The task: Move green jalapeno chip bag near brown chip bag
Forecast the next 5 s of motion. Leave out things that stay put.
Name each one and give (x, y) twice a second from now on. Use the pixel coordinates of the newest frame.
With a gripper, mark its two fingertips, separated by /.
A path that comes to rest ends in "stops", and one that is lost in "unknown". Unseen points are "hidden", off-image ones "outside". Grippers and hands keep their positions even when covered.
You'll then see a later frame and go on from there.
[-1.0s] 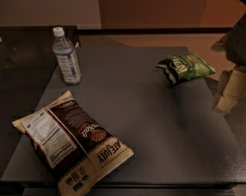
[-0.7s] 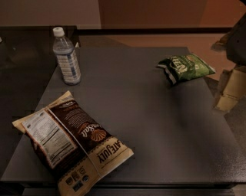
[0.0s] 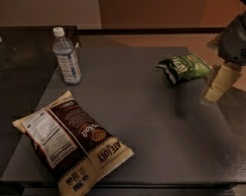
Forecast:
green jalapeno chip bag: (186, 68) (186, 68) (186, 68) (186, 68) (186, 69) (186, 68) (186, 68) (182, 67) (177, 67) (171, 68) (164, 70)
robot gripper: (206, 103)/(208, 45) (195, 92)/(203, 42) (189, 84)/(201, 41) (186, 83)/(199, 45) (185, 82)/(199, 48) (184, 81)/(197, 51) (182, 80)/(190, 55) (182, 75)/(185, 60) (182, 69)/(181, 62) (178, 69)/(176, 62) (173, 73)/(171, 64)

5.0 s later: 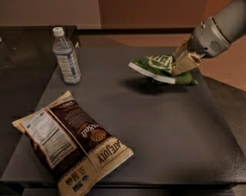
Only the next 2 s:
green jalapeno chip bag: (164, 70) (151, 80) (135, 91) (125, 94) (116, 97)
robot gripper: (173, 73)/(171, 64) (163, 83)/(159, 71) (149, 95)/(143, 81) (140, 98)/(134, 83) (132, 101)/(125, 86)

